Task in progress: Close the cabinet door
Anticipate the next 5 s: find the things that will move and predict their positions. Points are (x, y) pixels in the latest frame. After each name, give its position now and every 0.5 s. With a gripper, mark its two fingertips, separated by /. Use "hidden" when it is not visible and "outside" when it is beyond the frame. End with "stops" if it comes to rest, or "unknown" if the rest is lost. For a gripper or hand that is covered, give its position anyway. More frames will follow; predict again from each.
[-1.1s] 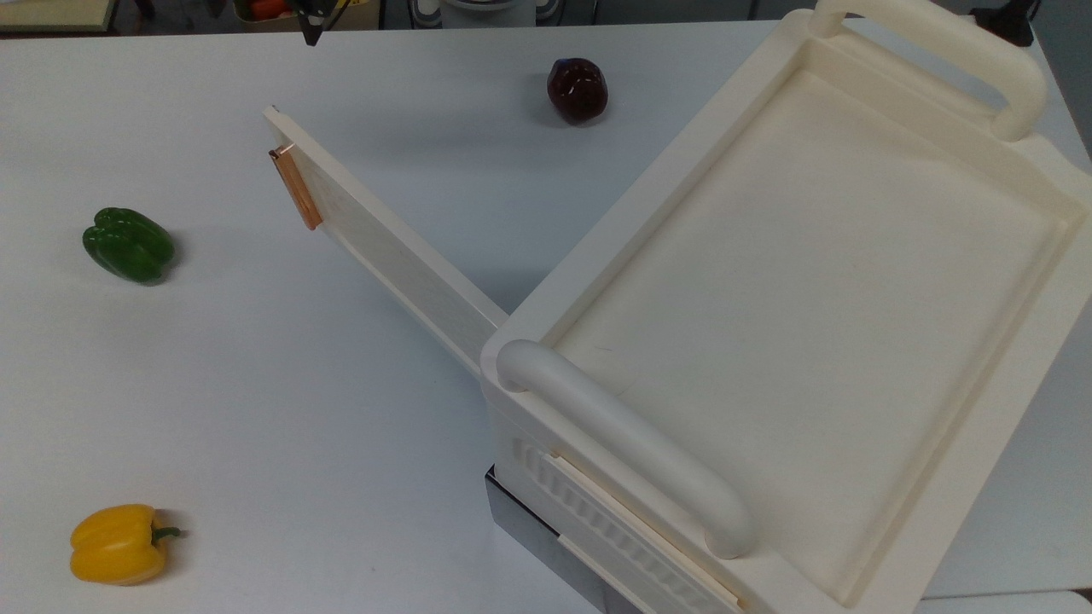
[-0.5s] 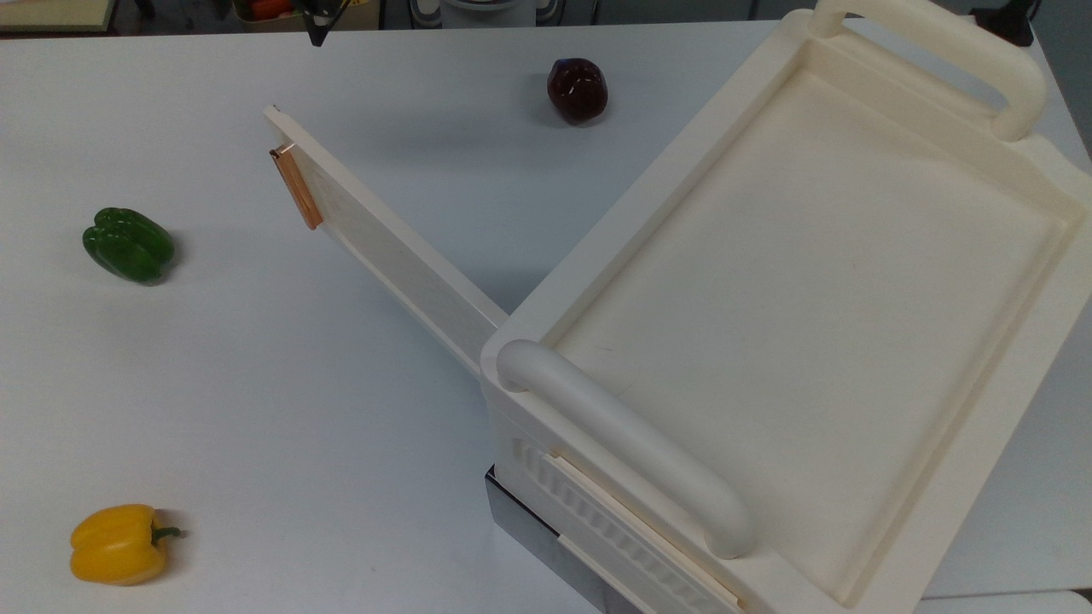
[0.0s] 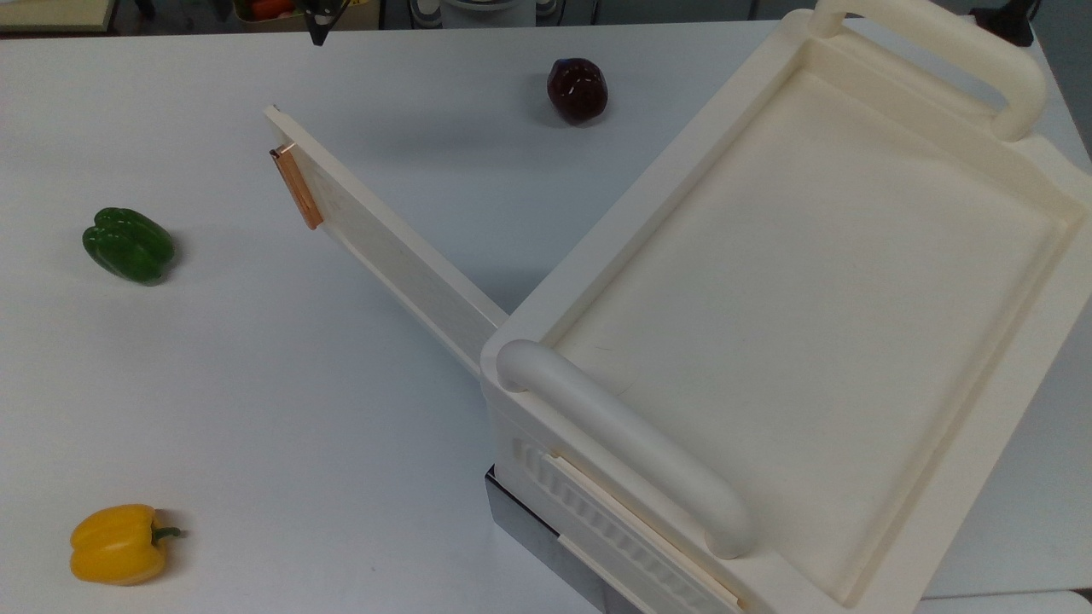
white cabinet door: (389, 244) (389, 244) (389, 244) (389, 244) (389, 244) (453, 224) (556, 192) (625, 215) hidden (630, 218) hidden
gripper: (236, 25)/(322, 45) (265, 41)/(300, 47) (280, 47)/(281, 47) (236, 111)/(237, 111) (197, 179)/(198, 178) (231, 220)/(232, 220) (333, 218)/(334, 218) (472, 188)/(473, 187) (584, 184)/(585, 183) (656, 212)/(657, 211) (672, 219)/(672, 219)

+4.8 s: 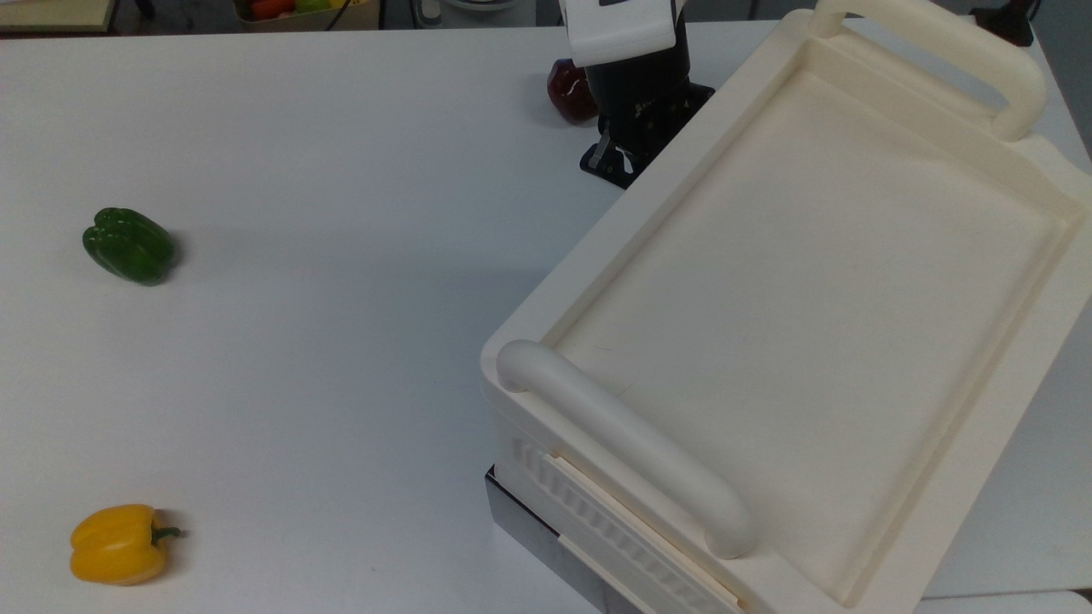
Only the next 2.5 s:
gripper: (671, 218)/(672, 217) (672, 222)/(673, 222) (600, 231)/(600, 230) (423, 137)/(430, 135) (290, 56)/(347, 62) (264, 34)/(354, 49)

